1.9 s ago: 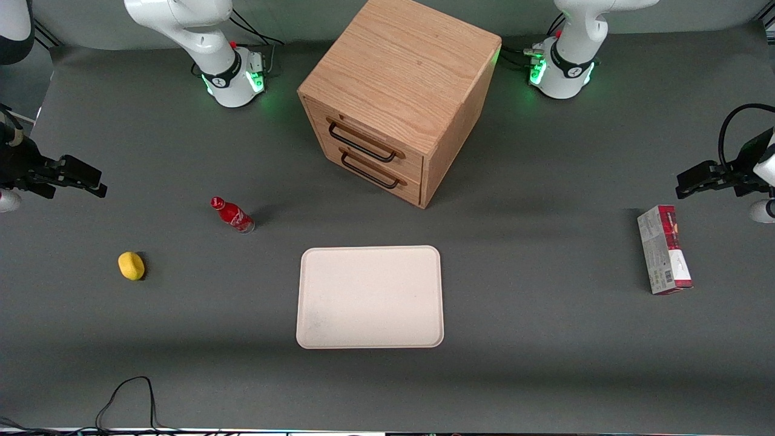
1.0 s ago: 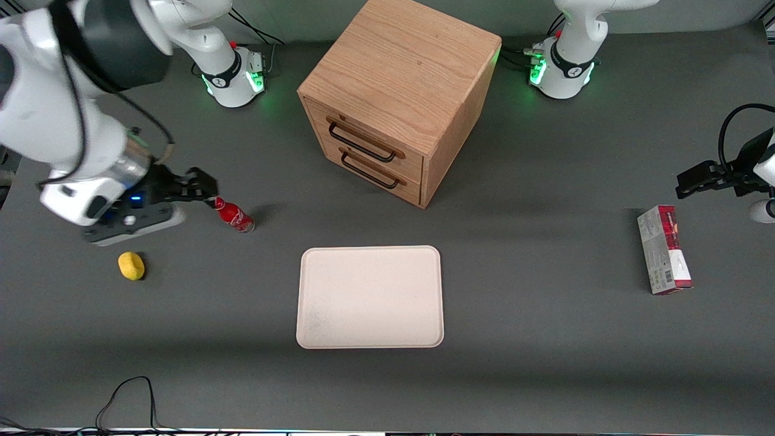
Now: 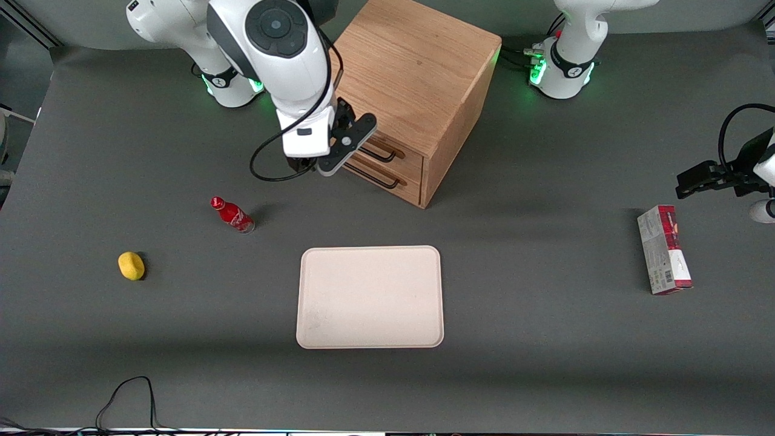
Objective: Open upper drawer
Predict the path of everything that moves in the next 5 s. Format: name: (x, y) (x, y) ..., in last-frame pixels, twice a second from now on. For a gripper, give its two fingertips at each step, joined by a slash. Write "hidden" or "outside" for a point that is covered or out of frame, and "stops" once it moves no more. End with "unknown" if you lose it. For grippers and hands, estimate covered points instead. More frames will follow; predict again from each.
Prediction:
wooden upper drawer with black handle: (389, 102) (389, 102) (389, 102) (389, 102) (389, 102) (389, 102) (389, 102) (387, 104) (380, 115) (371, 130) (361, 145)
gripper: (312, 166)/(342, 136) (323, 160)/(346, 124) (326, 163)/(349, 127) (336, 170)/(358, 136) (338, 174)/(360, 142) (338, 177)/(360, 146) (338, 178)/(359, 147) (337, 182)/(359, 152) (332, 189)/(354, 159) (322, 207)/(346, 177) (307, 227)/(331, 197)

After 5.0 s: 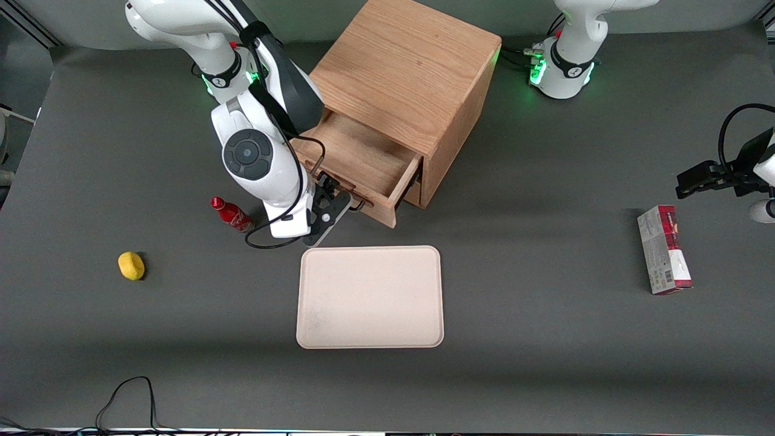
wooden upper drawer with black handle: (361, 145) (350, 162) (345, 169) (341, 175) (337, 181) stops
gripper: (307, 228)/(331, 198) (293, 244)/(319, 215) (286, 254)/(312, 224) (275, 262)/(301, 233) (272, 263)/(299, 232) (232, 246)/(271, 218) (151, 219)/(201, 209) (78, 215)/(125, 214) (71, 199)/(115, 200) (67, 204)/(112, 205) (66, 204)/(111, 205)

